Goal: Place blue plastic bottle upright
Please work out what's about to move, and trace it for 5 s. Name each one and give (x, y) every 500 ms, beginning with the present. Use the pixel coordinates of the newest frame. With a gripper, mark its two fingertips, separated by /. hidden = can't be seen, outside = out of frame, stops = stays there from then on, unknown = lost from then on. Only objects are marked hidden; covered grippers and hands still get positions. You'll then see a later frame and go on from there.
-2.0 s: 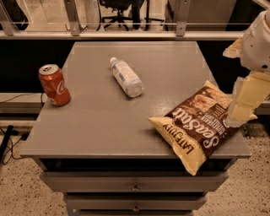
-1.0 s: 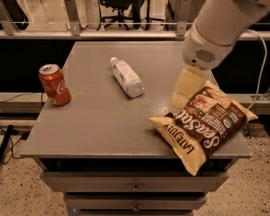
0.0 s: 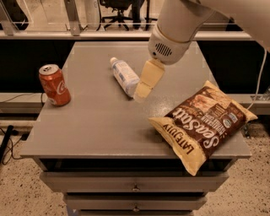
clear plastic bottle with blue label: (127, 78) (127, 78) (127, 78) (127, 78) (127, 78) (128, 77) (130, 73) (133, 56) (134, 49) (134, 47) (125, 40)
robot gripper with yellow fingers: (138, 100)/(165, 53) (123, 88)/(154, 49) (108, 78)/(144, 50) (98, 73)/(139, 54) (100, 75)/(140, 60) (105, 74)/(139, 63) (115, 71)/(133, 62) (116, 52)/(133, 44) (116, 44)/(132, 36) (115, 42)/(131, 33) (108, 36)/(124, 27)

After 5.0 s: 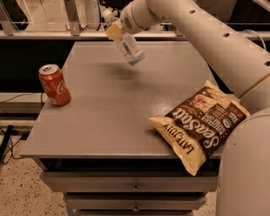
clear plastic bottle with blue label: (125, 40) (113, 32) (110, 30) (112, 31) (113, 32) (117, 36) (121, 38) (123, 43) (125, 46) stops
robot gripper with yellow fingers: (108, 36)/(124, 27) (96, 27)/(112, 19) (94, 25)/(109, 16) (96, 25)/(112, 16) (98, 26)/(114, 17) (101, 31)/(117, 21) (106, 33)/(121, 23) (108, 38)/(124, 27) (111, 40)/(126, 30) (112, 43)/(127, 32) (111, 46)/(128, 33)

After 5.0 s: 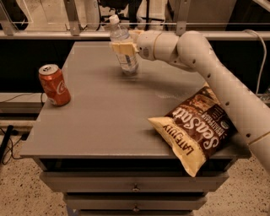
clear plastic bottle with blue label: (125, 47) (103, 54) (89, 64) stops
robot gripper with yellow fingers: (111, 46)/(128, 33) (116, 55)/(149, 29) (123, 55)/(160, 29) (108, 58)/(145, 23) (93, 60)/(130, 17) (90, 57)/(124, 7) (90, 56)/(122, 4) (94, 50)/(124, 10) (99, 52)/(123, 16) (104, 58)/(120, 22) (110, 64)/(117, 27)

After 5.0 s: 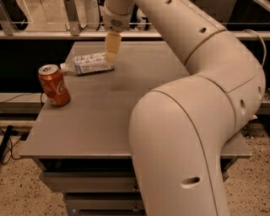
clear plastic bottle with blue label: (90, 64) (90, 64) (90, 64) (90, 64) (90, 64) (90, 64) (90, 64) (90, 64) (96, 54) (106, 41) (123, 30)
robot gripper with yellow fingers: (110, 64)/(117, 27) (107, 67)/(113, 31) (101, 71)/(107, 34) (95, 77)/(101, 43) (92, 79)/(98, 45) (88, 81)/(93, 47) (85, 82)/(89, 48) (88, 76)/(89, 55) (92, 64)/(95, 45) (101, 50)/(107, 33) (115, 37)/(125, 23)

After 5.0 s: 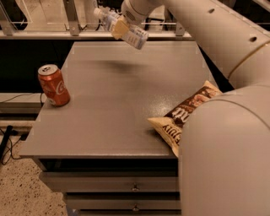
clear plastic bottle with blue label: (123, 30) (137, 22) (151, 16) (157, 18) (173, 23) (190, 23) (196, 22) (188, 26) (186, 31) (187, 36) (189, 37)
robot gripper with yellow fingers: (115, 37)/(125, 23) (128, 30)/(139, 16) (139, 23)/(152, 10) (145, 25)/(159, 12) (162, 29)/(177, 16) (178, 28)/(195, 16) (184, 26)/(201, 15) (178, 30)/(195, 20) (177, 36)/(194, 27) (178, 40)/(196, 32) (180, 41)/(198, 34)

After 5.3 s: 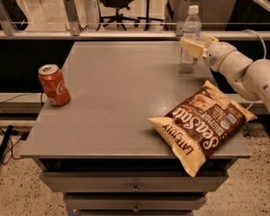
clear plastic bottle with blue label: (191, 38) (193, 40) (196, 41) (197, 40) (198, 41) (197, 45) (197, 47) stops
robot gripper with yellow fingers: (182, 42)/(200, 35) (185, 42)/(203, 36) (187, 42)/(205, 38) (188, 42)/(206, 38) (189, 44)/(207, 39) (188, 47)/(206, 43) (188, 50)/(207, 46) (188, 53)/(210, 47) (186, 57)/(217, 48) (200, 59)/(238, 46) (214, 61)/(259, 43)

